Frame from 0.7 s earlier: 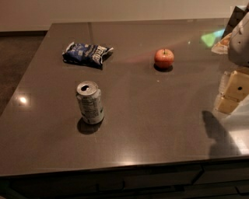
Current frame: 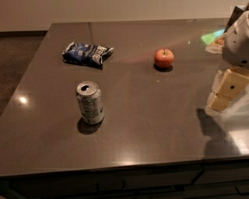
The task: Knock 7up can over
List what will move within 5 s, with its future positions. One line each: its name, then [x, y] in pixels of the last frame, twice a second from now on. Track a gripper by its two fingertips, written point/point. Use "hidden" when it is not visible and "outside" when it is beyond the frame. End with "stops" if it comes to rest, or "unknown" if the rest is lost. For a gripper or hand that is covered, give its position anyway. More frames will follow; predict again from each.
silver 7up can: [90, 103] [90, 103] [90, 103] [90, 103] [90, 103] [90, 102] [90, 102] [94, 99] [104, 90] [118, 82] [130, 80]
robot gripper: [210, 112]/[208, 49] [184, 112]/[182, 53] [157, 113]/[156, 58] [132, 114]/[132, 63] [113, 120]/[111, 68] [97, 121]/[95, 74] [87, 115]/[88, 81] [84, 108]/[86, 83] [93, 97]/[96, 77] [107, 89]/[110, 72] [120, 89]/[121, 72]

